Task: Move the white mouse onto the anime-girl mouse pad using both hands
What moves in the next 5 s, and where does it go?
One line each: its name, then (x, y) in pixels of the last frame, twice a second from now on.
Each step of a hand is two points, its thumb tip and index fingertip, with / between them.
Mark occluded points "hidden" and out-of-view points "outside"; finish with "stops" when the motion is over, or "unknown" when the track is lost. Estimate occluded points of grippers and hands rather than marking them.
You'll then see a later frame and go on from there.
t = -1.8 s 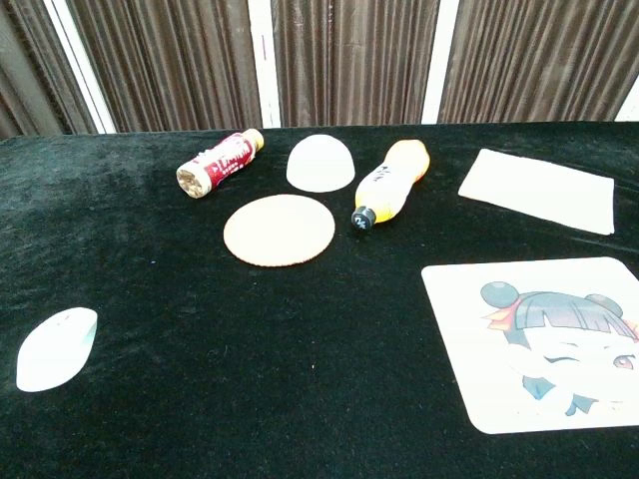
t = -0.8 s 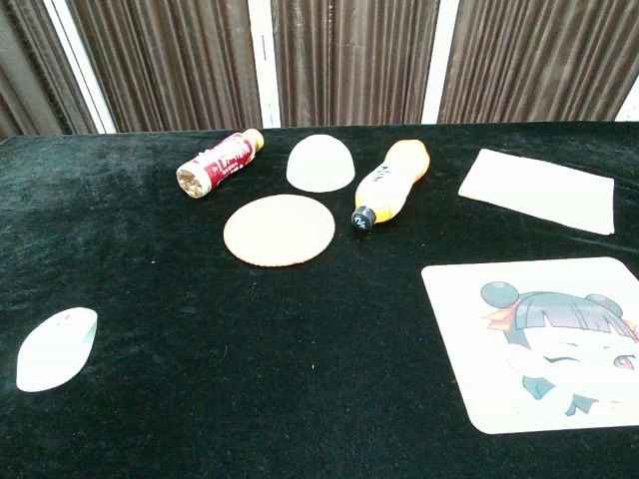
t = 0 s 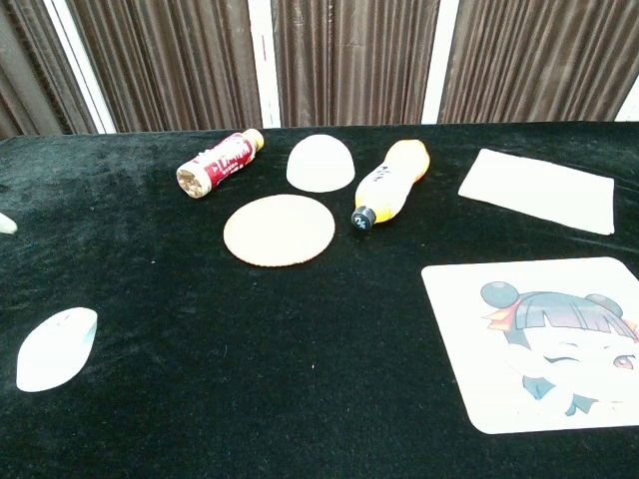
white computer mouse: (57, 349) (57, 349) (61, 348) (65, 346) (84, 332) (149, 288) (246, 280) (320, 283) (361, 293) (373, 297) (373, 297)
left robot hand: (0, 319)/(14, 229) (0, 344)/(67, 259) (13, 363)/(101, 292) (30, 373)/(102, 317) (52, 359)/(113, 311) (119, 312)/(177, 270) (219, 299)/(274, 263) (295, 301)/(347, 267) (316, 298)/(399, 235) (204, 267)/(290, 165) (92, 241)/(162, 117)

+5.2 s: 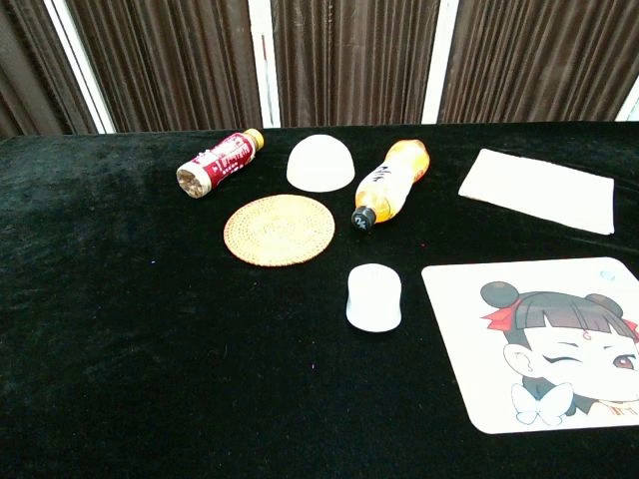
white computer mouse: (373, 297) (373, 297) (373, 297) (373, 297) (371, 296) (367, 291) (362, 284) (360, 280) (362, 279) (361, 278) (358, 289)
right robot hand: outside outside (513, 266)/(432, 155) (427, 303)/(349, 204) (402, 315)/(330, 226) (382, 322)/(323, 251) (372, 318)/(327, 269) (377, 311)/(333, 269) (393, 308)/(342, 261) (389, 299)/(343, 262) (382, 309)/(338, 273)

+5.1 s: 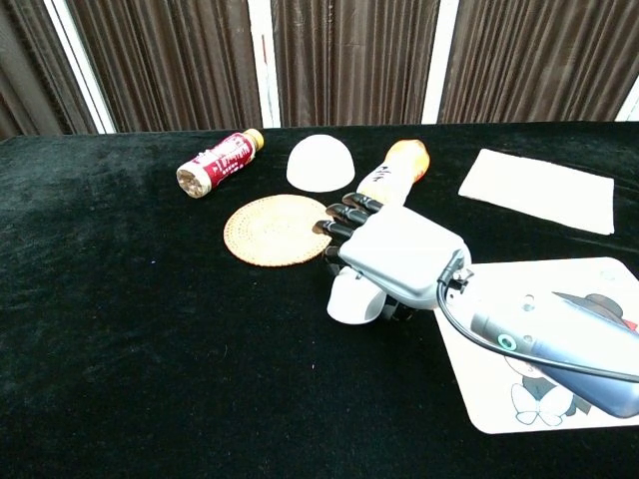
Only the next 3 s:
white computer mouse: (357, 292) (402, 281) (458, 282) (515, 301) (545, 308) (556, 313) (555, 313)
right robot hand: (380, 311)/(336, 275) (426, 302)/(382, 261) (484, 304)/(435, 263) (543, 319)/(485, 282) (577, 324)/(512, 288) (594, 319)/(512, 272) (602, 307)/(496, 243)

